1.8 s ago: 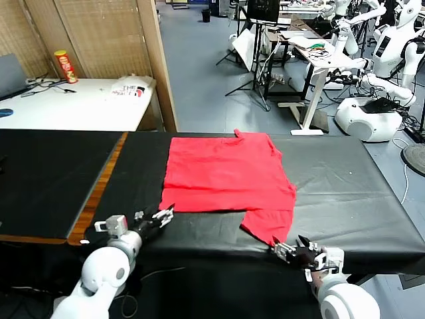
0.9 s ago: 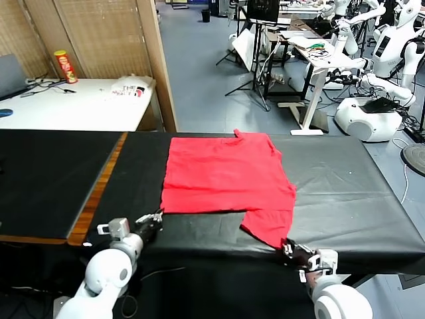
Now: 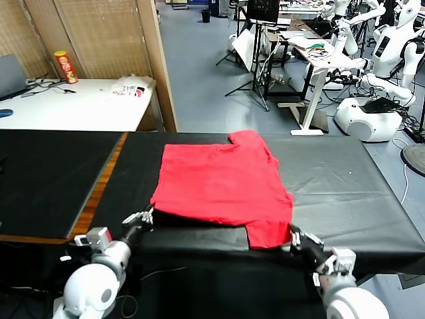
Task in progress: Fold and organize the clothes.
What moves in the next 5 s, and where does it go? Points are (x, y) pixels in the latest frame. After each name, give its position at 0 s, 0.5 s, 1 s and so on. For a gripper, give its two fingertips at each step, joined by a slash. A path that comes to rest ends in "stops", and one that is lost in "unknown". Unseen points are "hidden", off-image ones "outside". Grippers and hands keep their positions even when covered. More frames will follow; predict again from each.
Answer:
red T-shirt: (225, 186) (222, 175) (221, 171) (220, 170) (220, 172) (220, 176) (220, 181) (220, 185) (219, 190) (219, 194) (219, 195)
robot's left gripper: (154, 197)/(156, 196) (153, 184)/(155, 184) (152, 182)/(154, 182) (145, 184)/(163, 182) (146, 195)/(168, 192) (153, 196)/(159, 195) (149, 207)/(151, 207) (145, 223)/(150, 224) (130, 210)/(156, 212) (137, 162)/(159, 160) (149, 156)/(169, 154)
robot's right gripper: (288, 190)/(287, 190) (281, 168)/(280, 168) (276, 169)/(273, 169) (293, 186)/(271, 190) (286, 200)/(271, 204) (284, 203)/(282, 203) (291, 220)/(289, 220) (301, 235)/(283, 239) (307, 193)/(281, 198) (294, 147)/(272, 149) (285, 147)/(265, 149)

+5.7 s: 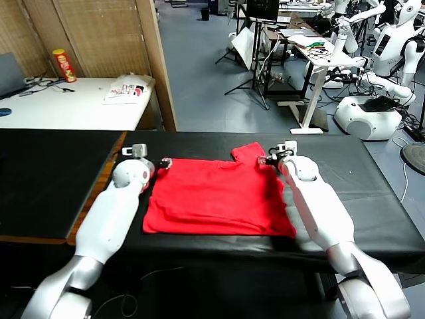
red T-shirt: (219, 195) (218, 195) (217, 195) (216, 201) (216, 206) (217, 208) (217, 208) (217, 209) (215, 205) (211, 203) (211, 203)
robot's left gripper: (163, 162)/(172, 161) (166, 163)/(167, 163) (159, 158)/(161, 158) (150, 174)/(152, 174) (150, 193)/(152, 194) (146, 200)/(155, 201) (139, 191)/(162, 191) (147, 195)/(163, 193) (152, 188)/(153, 187) (139, 176)/(158, 175) (137, 191)/(158, 188)
robot's right gripper: (272, 155)/(262, 155) (265, 149)/(264, 149) (274, 152)/(272, 152) (282, 171)/(280, 172) (282, 190)/(280, 191) (292, 187)/(275, 192) (295, 175)/(273, 178) (279, 179)/(269, 179) (275, 179)/(272, 179) (290, 179)/(268, 181) (286, 179)/(263, 182)

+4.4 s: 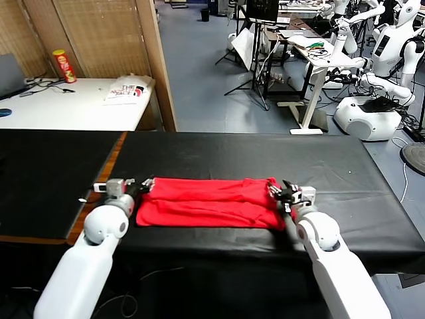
red T-shirt: (211, 203) (211, 203) (211, 203) (205, 202) (187, 200) (185, 198) (194, 198) (203, 197) stops
robot's left gripper: (142, 175)/(156, 175) (136, 186)/(158, 184) (144, 200)/(159, 198) (145, 197)/(147, 197) (114, 185)/(116, 185) (184, 194)/(187, 194) (205, 187)/(207, 187) (211, 186)/(213, 185) (204, 172)/(222, 164) (165, 176)/(187, 171) (159, 191)/(175, 181)
robot's right gripper: (288, 179)/(267, 181) (288, 179)/(265, 182) (285, 176)/(262, 179) (286, 175)/(262, 178) (289, 179)/(265, 181) (292, 183)/(268, 185) (290, 184)/(266, 186) (280, 184)/(257, 188) (250, 182)/(228, 190) (248, 187)/(227, 198) (253, 172)/(230, 178)

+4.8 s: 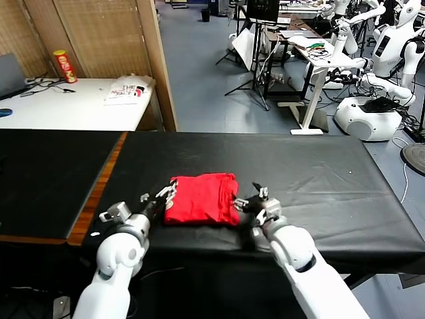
red T-shirt: (203, 199) (203, 199) (199, 198) (173, 194) (143, 189) (153, 193) (162, 197) (164, 197) (173, 196) (186, 193) (187, 193)
robot's left gripper: (159, 185)/(178, 179) (161, 199)/(175, 187) (171, 199)/(176, 194) (154, 190)/(156, 189) (99, 163)/(102, 164) (153, 177)/(155, 178) (194, 178)/(216, 182) (180, 172)/(205, 181) (162, 169)/(187, 179) (135, 180)/(160, 187) (118, 200)/(143, 203)
robot's right gripper: (252, 181)/(230, 190) (254, 165)/(230, 171) (259, 165)/(235, 170) (282, 173)/(257, 177) (281, 182)/(257, 185) (284, 186)/(259, 190) (259, 197)/(237, 202) (216, 202)/(196, 205) (199, 199)/(191, 201) (233, 184)/(223, 189) (275, 190)/(251, 197)

